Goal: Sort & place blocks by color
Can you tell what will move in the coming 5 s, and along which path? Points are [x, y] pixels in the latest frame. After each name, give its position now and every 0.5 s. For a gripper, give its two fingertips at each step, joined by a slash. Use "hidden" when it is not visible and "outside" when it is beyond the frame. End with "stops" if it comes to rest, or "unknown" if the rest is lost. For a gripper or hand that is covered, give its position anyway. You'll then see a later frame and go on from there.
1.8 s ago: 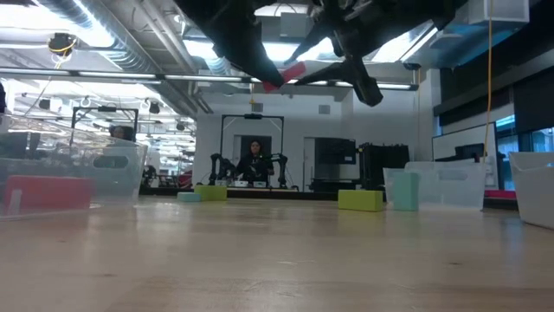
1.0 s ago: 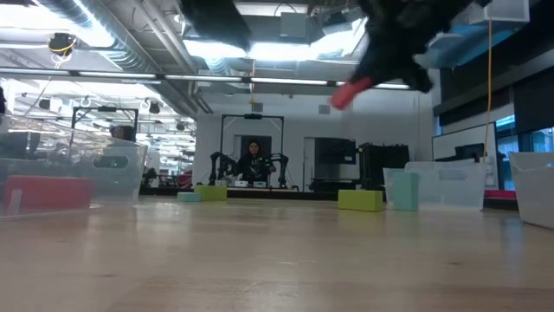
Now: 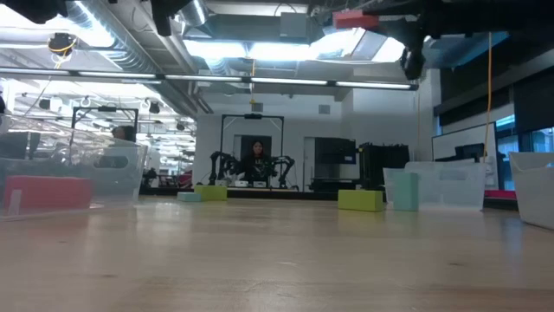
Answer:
red block: [356, 19] [306, 10] [293, 0] [292, 0] [291, 2] hidden hidden hidden [3, 114] [5, 136] [8, 173]
robot's left gripper: outside [241, 0]/outside [279, 15]/outside [284, 1]/outside outside [240, 4]/outside outside outside [0, 74]/outside outside [9, 156]/outside
robot's right gripper: [362, 16]/[361, 25] [314, 9]/[313, 18] outside outside outside outside/[329, 15] outside outside outside outside/[334, 2] outside/[335, 4]

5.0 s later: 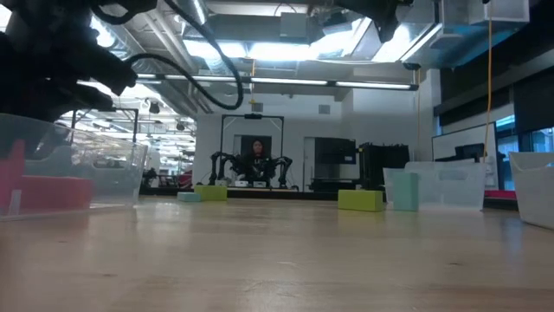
lime green block: [360, 200] [360, 200] [360, 200] [360, 200] [360, 200] [360, 200] [360, 200] [360, 200] [354, 191] [315, 109] [297, 18]
robot's left gripper: [9, 156]/outside [10, 155]/outside [123, 47]/[107, 28] outside outside outside outside outside outside outside outside
robot's right gripper: outside/[335, 4] outside/[335, 5] outside/[335, 3] outside outside [338, 23]/[345, 46] [345, 147]/[361, 152] [355, 196]/[370, 194] [365, 204]/[375, 202] [323, 122]/[328, 129] [277, 7]/[281, 26]

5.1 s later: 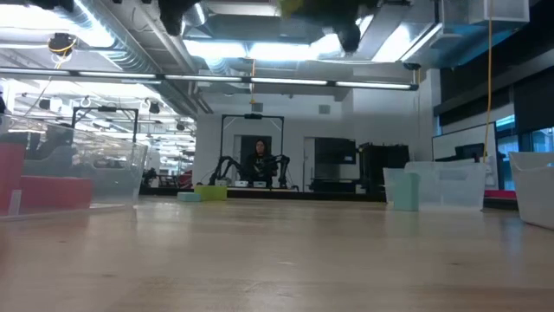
lime green block: [296, 4] [477, 40] hidden hidden hidden hidden hidden hidden hidden hidden hidden
robot's left gripper: outside outside outside outside outside outside outside [213, 28]/[216, 7] [207, 153]/[218, 146] [215, 171]/[228, 168] [200, 197]/[213, 195]
robot's right gripper: outside/[287, 13] [495, 38]/[490, 58] outside outside outside outside/[359, 48] outside outside outside/[314, 1] stops

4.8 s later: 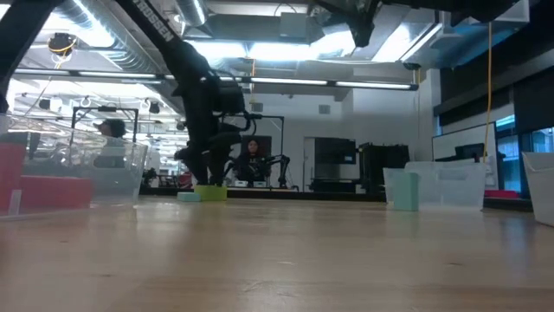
lime green block: [210, 193] [213, 186] [216, 179] [234, 128] [253, 81] [273, 34] [286, 17] [296, 20] [301, 21] [348, 32] [388, 20]
robot's left gripper: [207, 187]/[220, 185] [201, 199]/[213, 198] [205, 197]/[207, 197] [240, 140]/[241, 139] [272, 22]/[272, 19] [273, 27]/[274, 23] [308, 34]/[309, 30] [310, 33]/[311, 29] [309, 33]/[311, 27] [277, 23]/[277, 4] outside
robot's right gripper: outside/[314, 2] outside/[314, 3] outside/[314, 3] outside/[314, 9] outside/[314, 19] outside/[315, 23] outside/[304, 29] [305, 2]/[304, 25] [304, 4]/[304, 20] [334, 19]/[333, 34] outside/[402, 3]

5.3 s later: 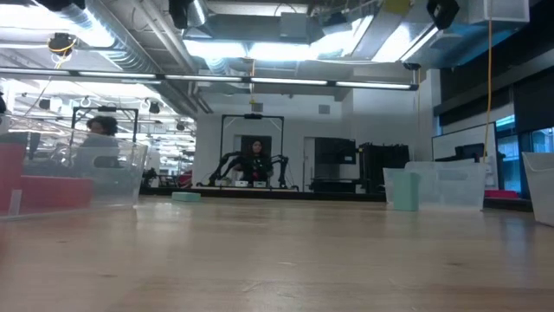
lime green block: [397, 2] [489, 3] hidden hidden hidden hidden hidden hidden hidden hidden hidden

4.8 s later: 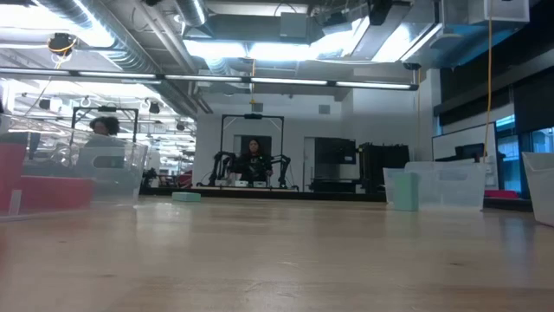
lime green block: hidden hidden hidden hidden hidden hidden [1, 154] [97, 56] hidden hidden hidden
robot's left gripper: outside [48, 6]/outside [6, 71]/outside [4, 117]/outside outside outside outside [65, 61]/[59, 52] outside outside outside

